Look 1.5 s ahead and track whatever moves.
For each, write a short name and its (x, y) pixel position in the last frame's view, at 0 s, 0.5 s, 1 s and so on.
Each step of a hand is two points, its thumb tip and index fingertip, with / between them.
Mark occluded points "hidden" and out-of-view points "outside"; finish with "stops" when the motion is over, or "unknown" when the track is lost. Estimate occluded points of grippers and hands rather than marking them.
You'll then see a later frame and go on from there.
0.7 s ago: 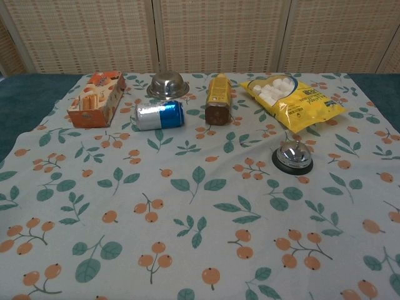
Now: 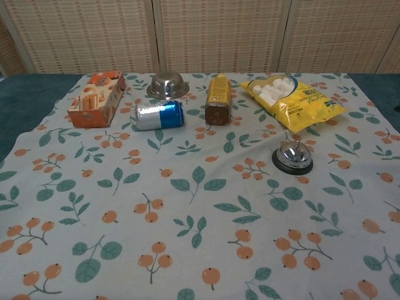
five-fingered robot hand: outside (337, 147)/(300, 127) (303, 151)/(271, 137) (328, 138)/(290, 119)

